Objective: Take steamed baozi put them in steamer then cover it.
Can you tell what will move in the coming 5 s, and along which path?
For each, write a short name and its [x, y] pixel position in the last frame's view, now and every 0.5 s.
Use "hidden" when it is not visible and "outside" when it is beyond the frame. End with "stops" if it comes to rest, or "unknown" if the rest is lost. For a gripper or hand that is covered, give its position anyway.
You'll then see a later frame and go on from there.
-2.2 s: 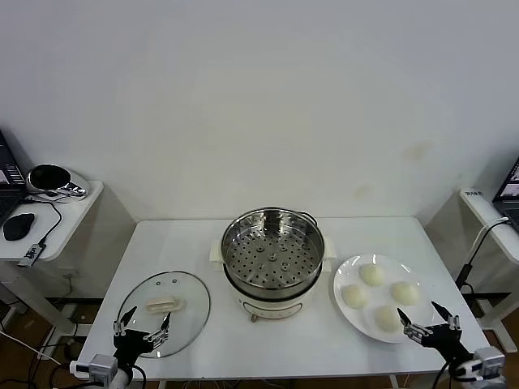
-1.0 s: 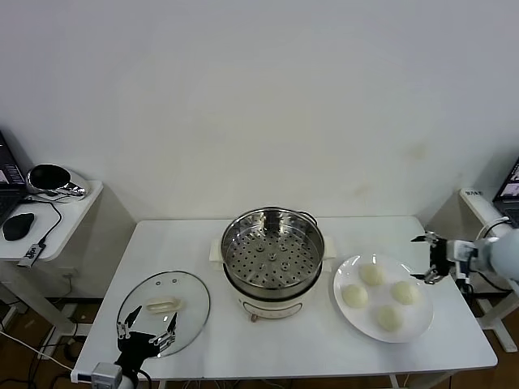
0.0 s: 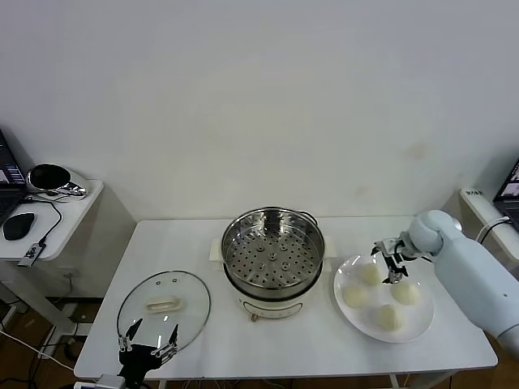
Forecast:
white baozi: [372, 274] [372, 274] [373, 273] [369, 257] [358, 219] [301, 184] [288, 200] [274, 216] [271, 228] [271, 233] [271, 234]
robot's right gripper: [379, 268] [377, 270] [376, 271] [379, 256] [348, 198] [293, 181] [277, 186] [275, 215] [274, 226] [272, 226] [283, 195]

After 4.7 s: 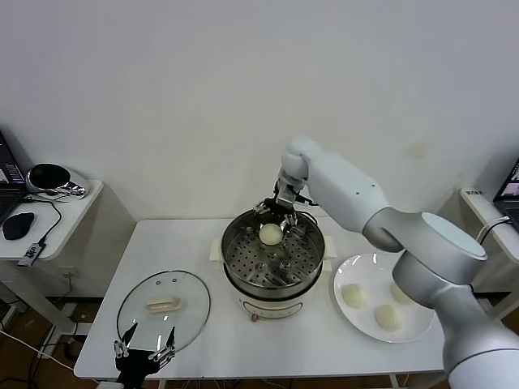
white baozi: [354, 296] [354, 296] [354, 296] [354, 296] [354, 296] [354, 296] [354, 296] [354, 296] [355, 281] [356, 255] [347, 230]
robot's right gripper: [272, 218] [303, 190] [344, 220] [354, 260] [352, 281] [356, 288] [358, 293] [357, 293] [360, 292] [371, 265] [343, 221]

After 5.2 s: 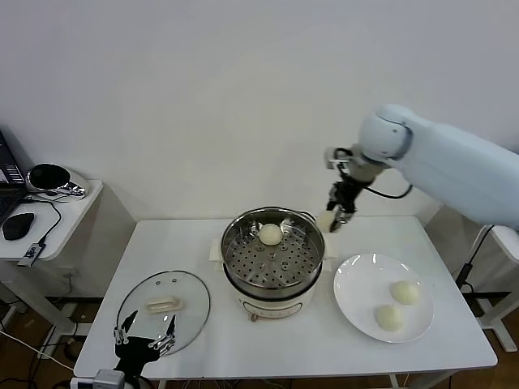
white baozi: [328, 221] [285, 233] [257, 248] [247, 255] stops
robot's left gripper: [156, 316] [154, 310] [155, 309] [157, 308] [158, 308] [156, 313] [161, 324] [159, 331] [160, 334] stops
robot's right gripper: [320, 219] [276, 234] [254, 247] [248, 253] [256, 242] [311, 220] [377, 260] [392, 295] [392, 306] [391, 311] [391, 313]

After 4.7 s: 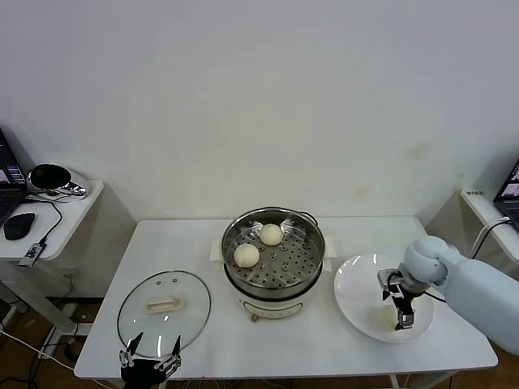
white baozi: [389, 318] [389, 318] [392, 313] [383, 270] [336, 221] [298, 227] [276, 248] [272, 265] [270, 274] stops
robot's left gripper: [161, 336] [162, 338] [164, 337] [166, 331] [164, 323] [160, 320] [160, 318] [160, 314] [162, 314] [163, 314] [168, 314]
robot's right gripper: [391, 312] [392, 314] [394, 309] [381, 259] [333, 217] [297, 226] [276, 247] [272, 266] [272, 272] [276, 245] [339, 213]

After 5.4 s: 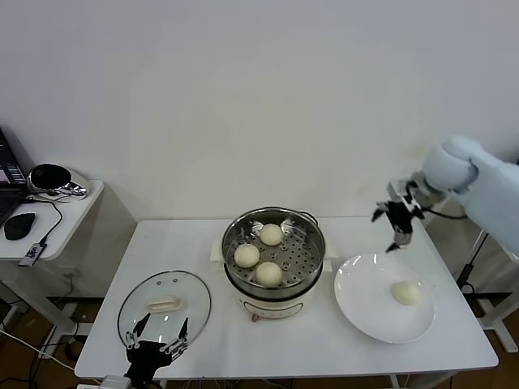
white baozi: [405, 293] [405, 293] [405, 293] [405, 293] [405, 293] [407, 289] [400, 277] [359, 233] [322, 231] [298, 240] [298, 248]
robot's left gripper: [168, 318] [168, 324] [167, 328] [169, 329] [169, 330] [169, 329] [170, 326] [167, 316] [169, 310] stops
robot's right gripper: [386, 238] [406, 271] [410, 285] [406, 286] [407, 288] [408, 290] [407, 275] [362, 225] [316, 226] [300, 239] [300, 246]

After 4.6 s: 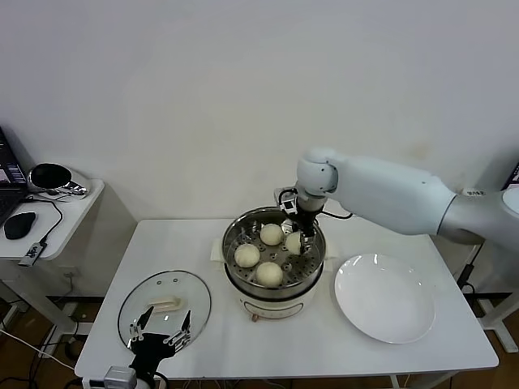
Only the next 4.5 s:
robot's left gripper: [170, 311] [172, 313] [171, 312] [177, 311] [171, 303] [157, 301] [153, 306] [157, 306] [158, 301] [158, 292]
robot's right gripper: [301, 242] [300, 245] [305, 219] [328, 193] [379, 199] [408, 253] [409, 268] [407, 273] [407, 277] [410, 279]

